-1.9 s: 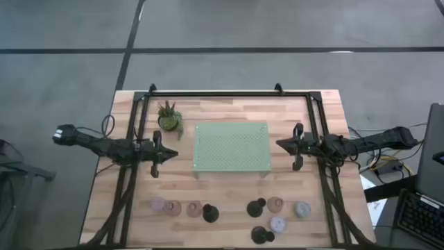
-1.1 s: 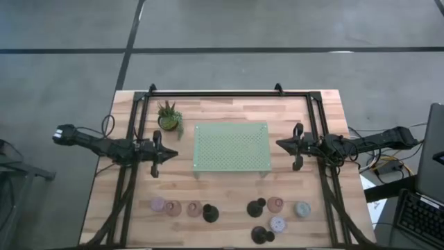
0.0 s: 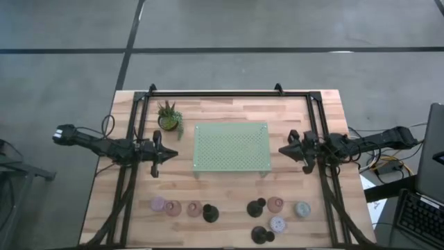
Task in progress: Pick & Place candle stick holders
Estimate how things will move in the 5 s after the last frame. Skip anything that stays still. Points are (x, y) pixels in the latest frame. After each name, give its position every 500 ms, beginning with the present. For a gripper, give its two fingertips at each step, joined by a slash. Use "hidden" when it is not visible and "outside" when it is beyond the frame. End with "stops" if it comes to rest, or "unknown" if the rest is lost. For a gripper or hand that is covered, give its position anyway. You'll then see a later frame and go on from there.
robot's right gripper: (279, 151)/(279, 151) (293, 174)/(291, 173) (284, 192)/(282, 185) (284, 209)/(282, 194) (284, 209)/(282, 195) (280, 212)/(278, 198) (278, 211)/(276, 199) (277, 210)/(276, 198) (277, 209)/(276, 199) (279, 207)/(278, 198) (283, 200)/(282, 191)

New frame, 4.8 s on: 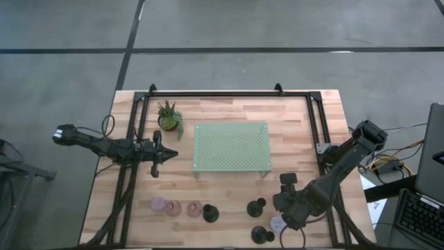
pink glass candlestick holder: hidden hidden (287, 157) (275, 140) (264, 128) (262, 128) (260, 128) stops
robot's right gripper: (282, 205)/(280, 196) (285, 190)/(284, 180) (280, 159)/(281, 150) (268, 136)/(269, 128) (261, 128)/(262, 120) (258, 126)/(259, 118) (257, 127)/(258, 119) (257, 127)/(258, 119) (256, 128)/(258, 119) (256, 126)/(258, 116) (262, 124)/(264, 113)

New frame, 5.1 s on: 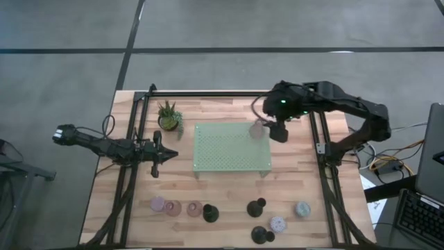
robot's left gripper: (178, 153)/(178, 154) (178, 153)/(178, 154) (178, 153)/(178, 154) (178, 153)/(178, 154) (177, 150)/(177, 151) (173, 144)/(172, 147) (187, 155)/(186, 165) (197, 189)/(197, 201) (202, 200)/(202, 213) (192, 195)/(194, 212) (194, 200)/(195, 217)
robot's right gripper: (264, 126)/(265, 115) (279, 137)/(279, 137) (280, 150)/(280, 150) (282, 157)/(282, 157) (282, 158)/(281, 157) (280, 160)/(280, 160) (287, 156)/(287, 155) stops

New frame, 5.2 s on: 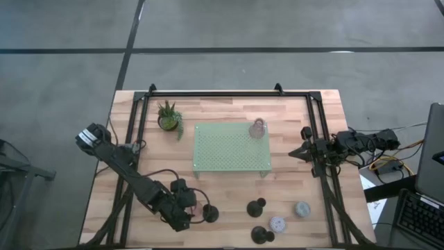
pink glass candlestick holder: (194, 208) (194, 208) (191, 208) (191, 207) (194, 207) (194, 208) (193, 208) (191, 207) (187, 204) (186, 194) (192, 172)
robot's left gripper: (193, 200)/(195, 216) (195, 201)/(196, 214) (196, 204)/(197, 212) (193, 200)/(194, 207) (191, 193)/(194, 204) (193, 201)/(195, 214) (193, 202)/(195, 215) (191, 202)/(193, 210) (191, 200)/(193, 209) (191, 189)/(192, 198) (193, 168)/(195, 177)

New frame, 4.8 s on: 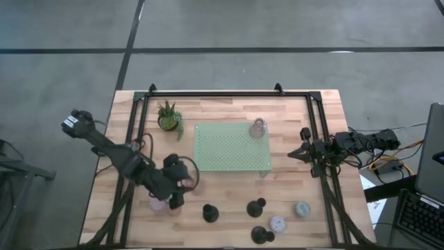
pink glass candlestick holder: (187, 183) (199, 156) (210, 137) (221, 128) (230, 128) (233, 128) stops
robot's left gripper: (192, 178)/(193, 187) (199, 149)/(201, 157) (203, 122)/(206, 129) (219, 118)/(222, 124) (230, 118)/(233, 125) (231, 118)/(235, 125) (233, 117)/(236, 124) (232, 116)/(236, 124) (231, 112)/(235, 122) (212, 120)/(216, 132) (189, 157)/(192, 171)

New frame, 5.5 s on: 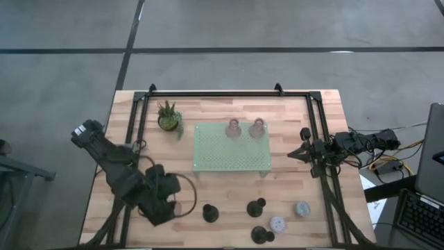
pink glass candlestick holder: (173, 208) (173, 208) (173, 208) (173, 208) (173, 208) (173, 208) (173, 208) (170, 205) (177, 188) (188, 168) (198, 147)
robot's left gripper: (173, 187)/(176, 202) (168, 198)/(172, 211) (168, 199)/(173, 212) (167, 200)/(172, 213) (169, 199)/(174, 212) (170, 199)/(174, 212) (171, 201)/(173, 209) (172, 201)/(174, 209) (175, 197)/(177, 206) (183, 173)/(185, 182) (194, 139)/(198, 148)

